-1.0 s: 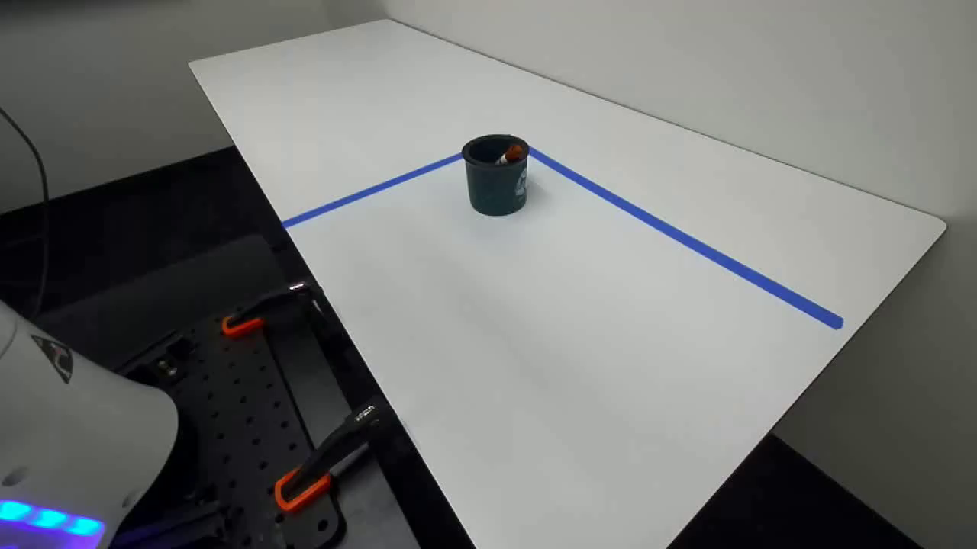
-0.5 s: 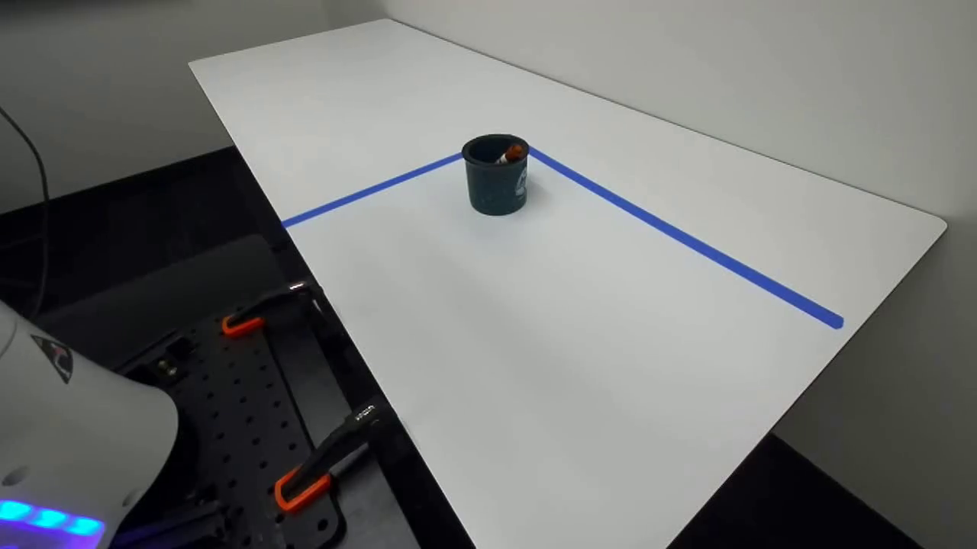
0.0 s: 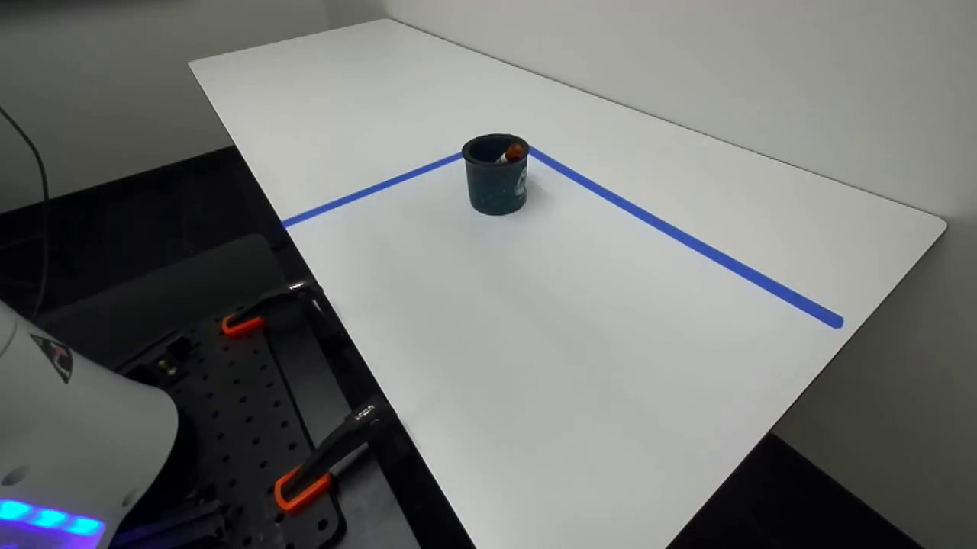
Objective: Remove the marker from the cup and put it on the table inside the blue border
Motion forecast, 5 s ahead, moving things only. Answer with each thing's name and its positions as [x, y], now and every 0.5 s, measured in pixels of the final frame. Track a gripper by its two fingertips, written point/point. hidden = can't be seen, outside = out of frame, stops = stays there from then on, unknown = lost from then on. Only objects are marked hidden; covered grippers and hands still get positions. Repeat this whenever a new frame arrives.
gripper: outside outside [416, 15]/outside [444, 84]/[465, 56] [468, 124]/[486, 95] [480, 138]/[492, 119] [486, 151]/[491, 145] [491, 155]/[501, 139] [493, 160]/[499, 150] [492, 168]/[501, 154] [494, 173]/[503, 158]

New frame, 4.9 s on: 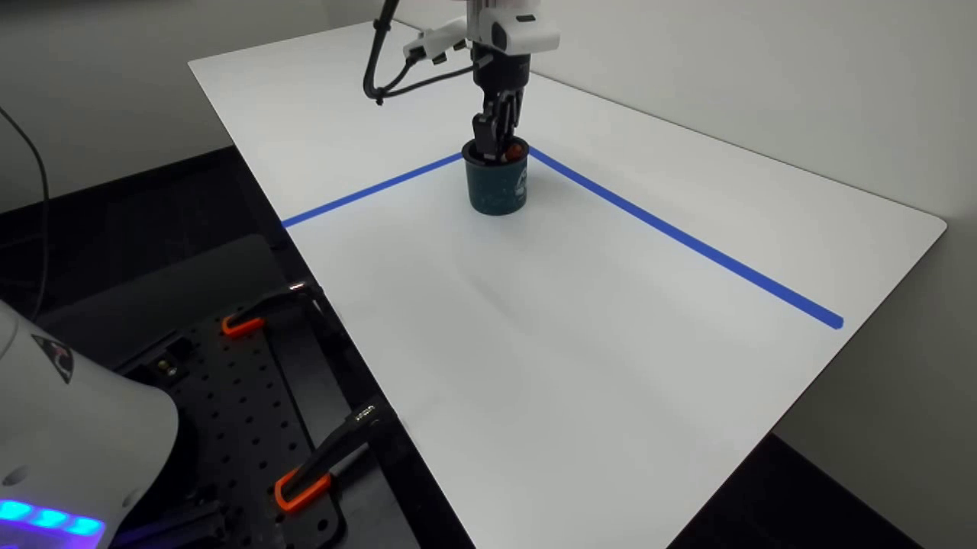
orange-capped marker: [498, 171] [498, 171] [499, 169] [502, 135] [505, 101] [506, 83] [501, 133] [501, 177] [505, 206] [512, 227] [518, 225]
gripper: [494, 171]/[503, 158] [496, 174]/[502, 165] [498, 172]/[502, 167] [505, 148]/[508, 142] [513, 95]/[517, 89] [500, 92]/[503, 85] [486, 147]/[488, 139] [498, 186]/[501, 178] [497, 221]/[501, 214] [504, 231]/[508, 220] [517, 234]/[532, 203]

